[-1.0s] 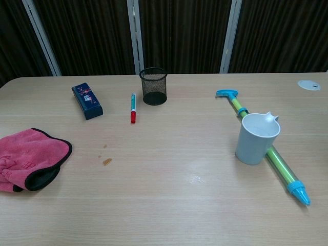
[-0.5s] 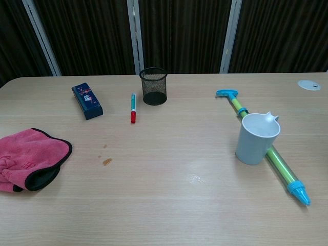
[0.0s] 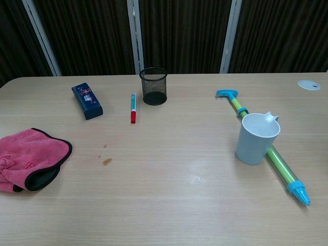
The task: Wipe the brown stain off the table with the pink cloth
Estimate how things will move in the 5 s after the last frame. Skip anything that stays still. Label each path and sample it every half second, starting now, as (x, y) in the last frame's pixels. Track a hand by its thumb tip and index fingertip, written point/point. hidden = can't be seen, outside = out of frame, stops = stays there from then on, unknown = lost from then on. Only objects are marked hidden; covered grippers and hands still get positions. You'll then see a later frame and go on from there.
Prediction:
pink cloth with black trim: (31, 160) (31, 160) (31, 160) (35, 167) (74, 151) (122, 153) (110, 153) (70, 151) (92, 161) (109, 159) (78, 146)
left robot hand: outside outside (0, 167)/(7, 143) (0, 172)/(14, 155) (41, 158)/(54, 137) (93, 159)/(104, 137) (84, 161)/(93, 139) (40, 157)/(52, 136) (63, 167)/(75, 145) (82, 165)/(92, 143) (52, 152)/(61, 131)

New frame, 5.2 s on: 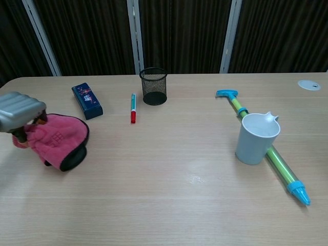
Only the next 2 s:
pink cloth with black trim: (55, 140) (50, 98) (88, 109) (87, 143) (83, 150)
left robot hand: (29, 146)/(39, 126) (22, 106)/(29, 83) (62, 110)/(72, 81) (59, 125)/(81, 76) outside

